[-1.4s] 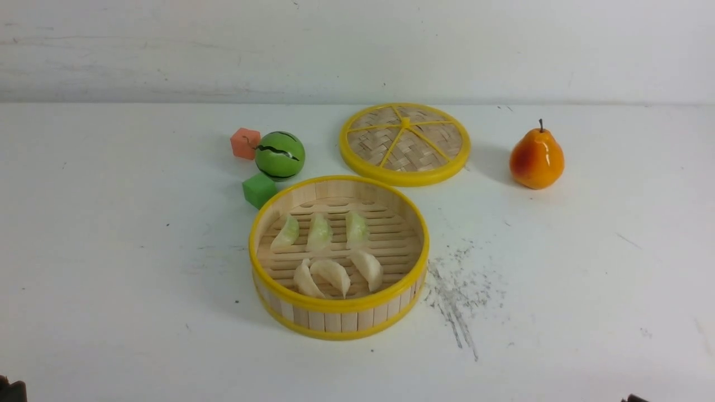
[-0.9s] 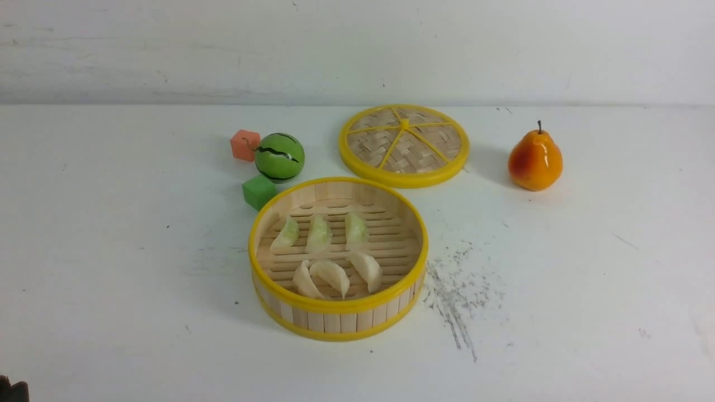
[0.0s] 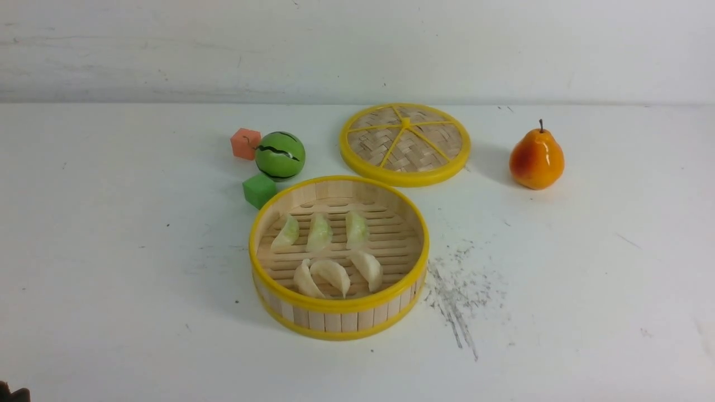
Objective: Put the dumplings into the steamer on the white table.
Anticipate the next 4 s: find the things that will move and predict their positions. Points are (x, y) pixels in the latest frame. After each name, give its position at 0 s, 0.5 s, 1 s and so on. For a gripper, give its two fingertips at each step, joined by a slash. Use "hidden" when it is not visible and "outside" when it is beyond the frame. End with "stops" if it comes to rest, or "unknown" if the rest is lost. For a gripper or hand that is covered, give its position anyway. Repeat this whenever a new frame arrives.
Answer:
robot's left gripper: outside/(16, 401) outside outside outside stops

